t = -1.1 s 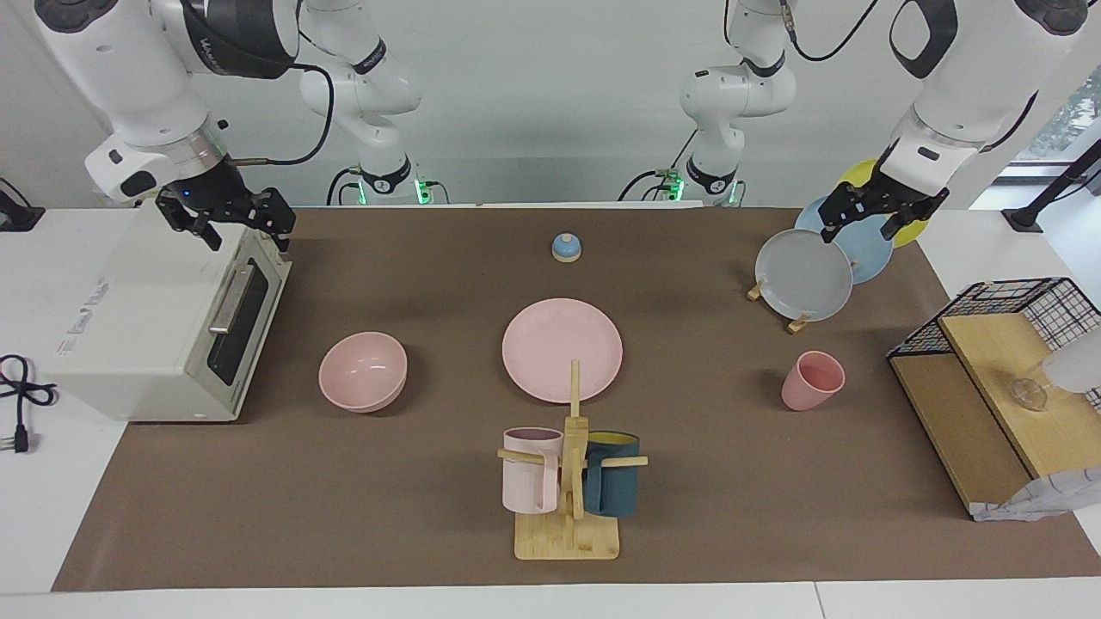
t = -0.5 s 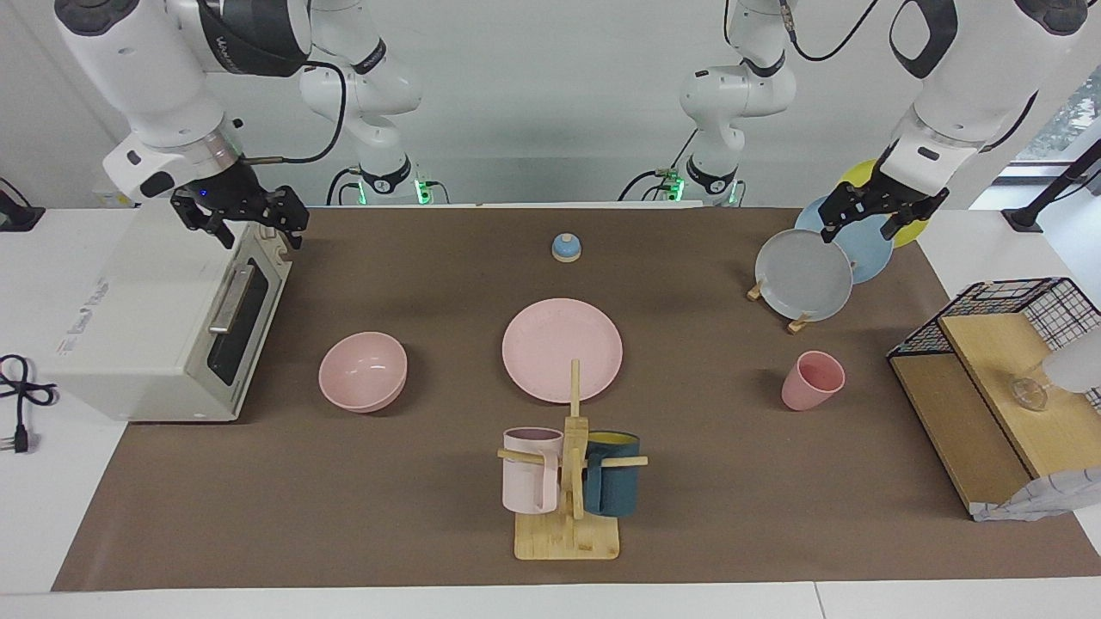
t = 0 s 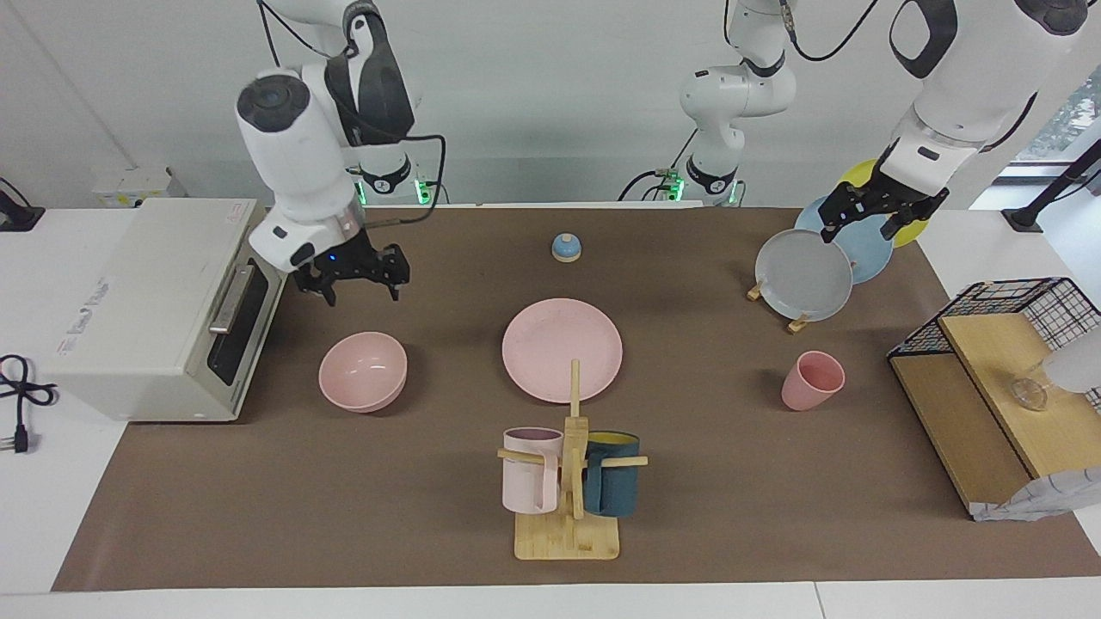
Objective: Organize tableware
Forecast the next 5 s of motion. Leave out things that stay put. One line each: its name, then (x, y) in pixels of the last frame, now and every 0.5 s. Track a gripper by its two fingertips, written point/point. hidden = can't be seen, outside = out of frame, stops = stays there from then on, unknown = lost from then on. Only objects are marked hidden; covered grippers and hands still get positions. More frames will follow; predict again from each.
pink bowl: (363, 371) (363, 371) (363, 371) (370, 363) (436, 334) (562, 327) stops
pink handleless cup: (812, 380) (812, 380) (812, 380) (812, 380) (812, 380) (812, 380) (812, 380) (811, 379) (800, 368) (758, 328) (651, 308)
robot's left gripper: (829, 239)/(885, 236) (829, 239)/(885, 236) (829, 239)/(885, 236) (829, 239)/(885, 236) (826, 298)/(880, 294) (797, 375)/(847, 371) (767, 379)/(816, 376) (765, 381)/(798, 377) (790, 379)/(793, 379) (777, 330)/(780, 330) (584, 298)/(587, 297)
robot's right gripper: (344, 315)/(401, 310) (375, 361)/(424, 355) (387, 366)/(412, 362) (412, 355)/(414, 355) (556, 318)/(557, 318) (599, 332)/(601, 332) (594, 334)/(603, 335) (542, 331)/(591, 334) (368, 283)/(431, 284) (281, 267)/(345, 268) (264, 260)/(326, 262)

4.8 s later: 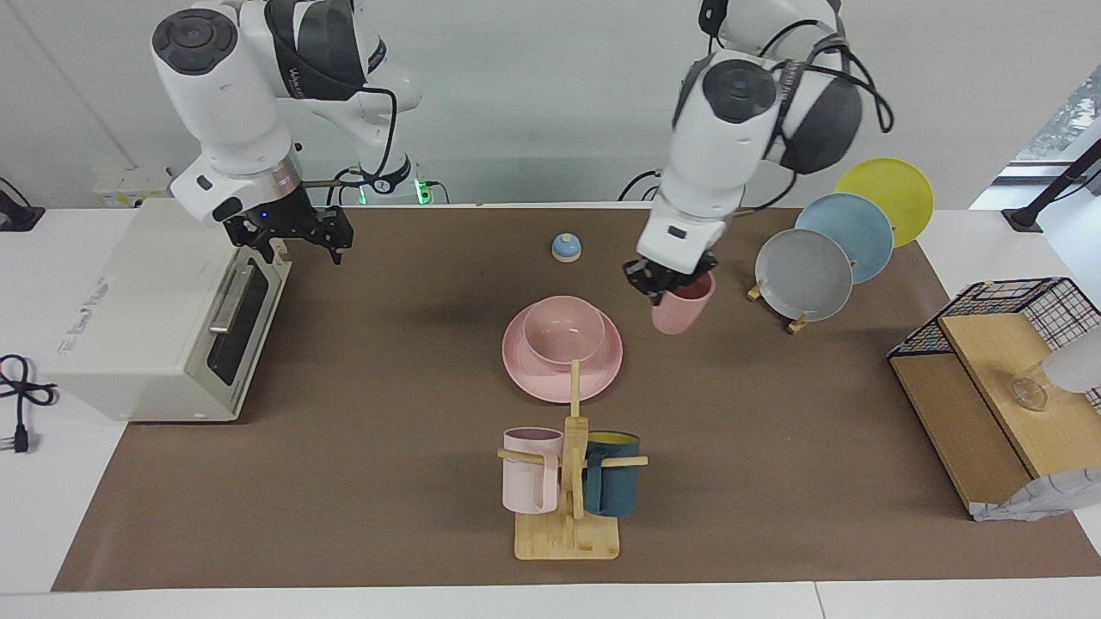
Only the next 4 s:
pink handleless cup: (683, 303) (605, 315) (574, 321) (571, 324) stops
robot's left gripper: (656, 303)/(659, 302) (553, 322)/(556, 322) (546, 328)/(548, 327) (546, 332)/(548, 331) (543, 336)/(553, 333) (577, 309)/(625, 294) (765, 227)/(820, 218) (822, 232)/(876, 228) (819, 230)/(873, 226)
robot's right gripper: (273, 259)/(335, 260) (261, 262)/(323, 262) (260, 261)/(321, 261) (251, 260)/(312, 261) (250, 255)/(311, 255) (242, 260)/(304, 259) (231, 257)/(293, 257) (213, 253)/(273, 257) (216, 252)/(276, 255)

